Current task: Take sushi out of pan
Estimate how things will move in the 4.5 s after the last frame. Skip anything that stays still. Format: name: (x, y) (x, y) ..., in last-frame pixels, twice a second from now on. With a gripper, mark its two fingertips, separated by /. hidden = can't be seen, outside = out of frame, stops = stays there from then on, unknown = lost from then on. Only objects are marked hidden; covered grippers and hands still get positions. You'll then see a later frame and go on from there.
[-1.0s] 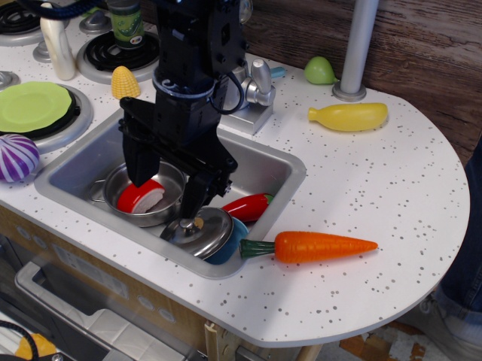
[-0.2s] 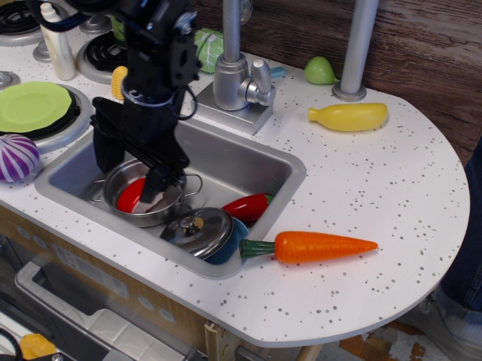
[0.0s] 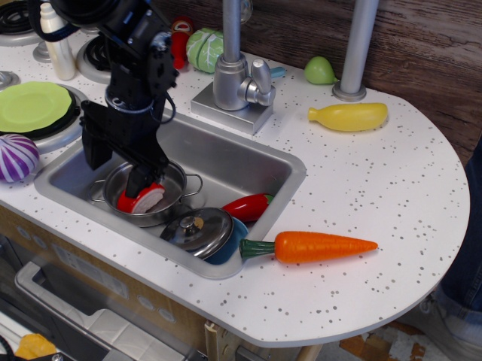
red and white sushi: (141, 198) (141, 198) (139, 196) (138, 194) (140, 195) (140, 196) (134, 186) (119, 173) (93, 213) (93, 214)
black robot gripper: (94, 167)/(132, 196) (98, 171)/(130, 194) (113, 180)/(141, 201) (120, 187)/(147, 207) (122, 190)/(149, 209) (120, 192)/(145, 211) (117, 184)/(139, 202) (102, 173)/(127, 191) (74, 214)/(102, 230) (74, 214)/(102, 231)

